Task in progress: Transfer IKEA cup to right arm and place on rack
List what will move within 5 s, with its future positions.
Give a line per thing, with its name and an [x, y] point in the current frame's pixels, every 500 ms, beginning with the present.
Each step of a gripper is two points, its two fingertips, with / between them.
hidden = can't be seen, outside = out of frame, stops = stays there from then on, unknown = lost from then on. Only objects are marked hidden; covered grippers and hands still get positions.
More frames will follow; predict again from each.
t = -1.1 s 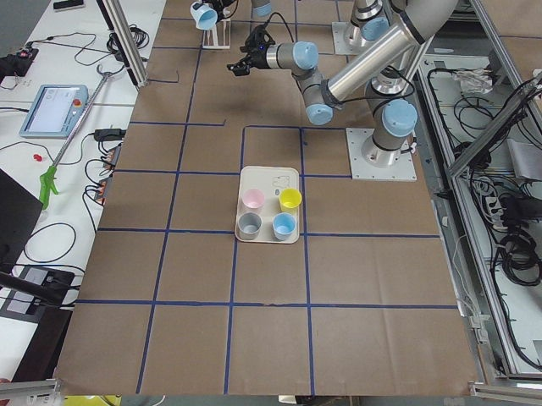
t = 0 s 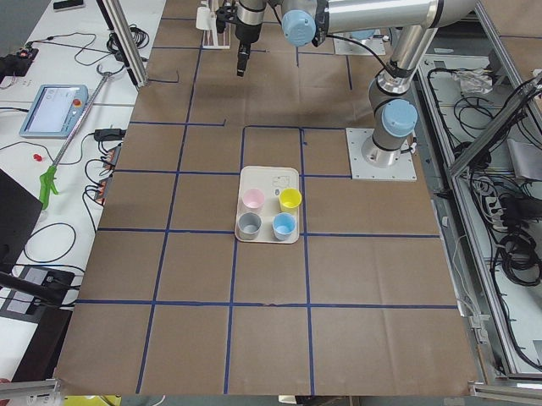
robot's left gripper: [239, 77]/[242, 59] [246, 68]/[247, 51] stops

